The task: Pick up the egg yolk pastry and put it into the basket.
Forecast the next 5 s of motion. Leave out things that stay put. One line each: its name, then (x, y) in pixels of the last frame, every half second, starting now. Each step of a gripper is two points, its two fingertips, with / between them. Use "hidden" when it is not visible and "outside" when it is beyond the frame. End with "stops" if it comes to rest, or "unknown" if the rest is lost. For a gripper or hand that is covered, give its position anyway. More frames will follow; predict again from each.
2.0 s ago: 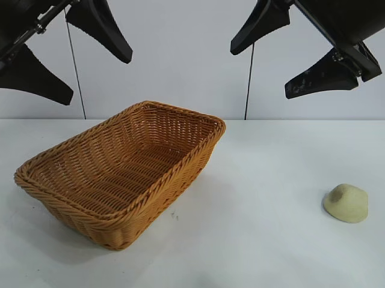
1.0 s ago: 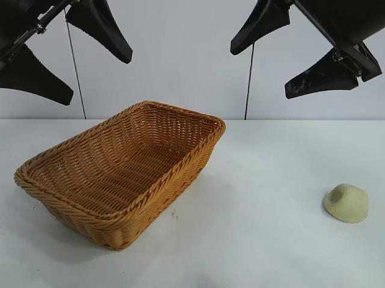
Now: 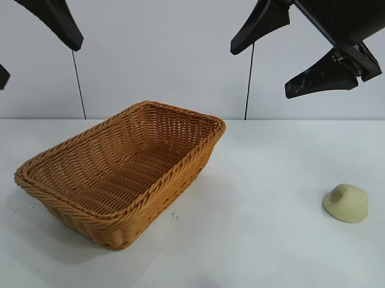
wicker basket: (120, 173) (120, 173) (120, 173) (120, 173) (120, 173) (120, 173) (131, 168) (153, 145) (160, 155) (165, 172) (170, 188)
robot's left gripper: (17, 78)/(65, 56) outside/(38, 114) (9, 184)/(59, 150) (28, 218)/(71, 183) (39, 237)/(79, 203) (52, 227)/(66, 215) (54, 208)/(59, 204) (62, 158)/(67, 155) (60, 161)/(66, 159) (67, 149)/(73, 147) (82, 181)/(87, 180)

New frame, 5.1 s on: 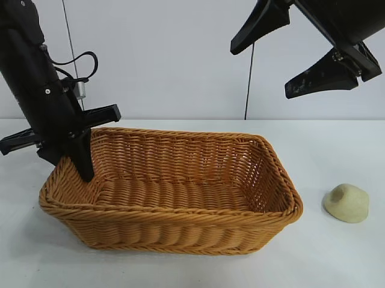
wicker basket: (171, 191) (176, 183) stops
robot's left gripper: (83, 184)/(88, 183) (90, 179)/(95, 177) (87, 178)/(105, 173) (72, 153)/(107, 146) (14, 98)/(50, 95) outside/(9, 96) outside outside stops
robot's right gripper: (241, 65)/(276, 94) (241, 66)/(276, 95) (241, 66)/(276, 95) (241, 66)/(276, 95) (241, 66)/(276, 96) (241, 66)/(276, 96) (242, 67)/(276, 96) (242, 67)/(277, 96) (242, 67)/(277, 97) (243, 69)/(278, 98) (335, 109)/(379, 125)

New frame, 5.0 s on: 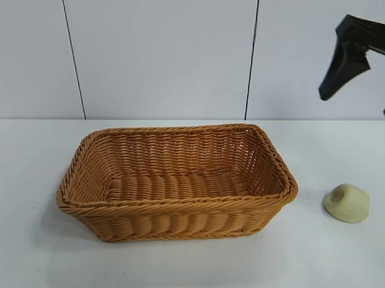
pale yellow egg yolk pastry: (346, 203) (347, 203) (348, 203) (350, 201) (358, 168) (313, 90) (215, 124) (176, 180) (175, 185) stops
robot's right gripper: (335, 109)/(379, 125) (357, 161)/outside (339, 206)/(380, 215) (349, 211)/(363, 214) (357, 175)/(362, 176) (314, 93)/(319, 94) (193, 127)/(198, 127) (172, 182)/(178, 182) (151, 139)/(186, 139) (225, 98)/(259, 94) (326, 89)/(362, 89)

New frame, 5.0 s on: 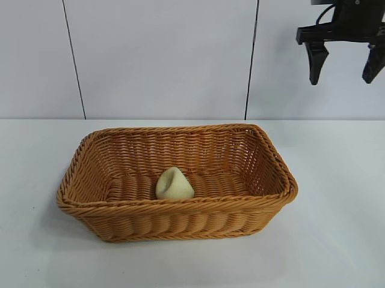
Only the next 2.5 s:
robot's right gripper: (321, 89)/(357, 89) (324, 89)/(359, 91) (377, 120)/outside outside outside outside

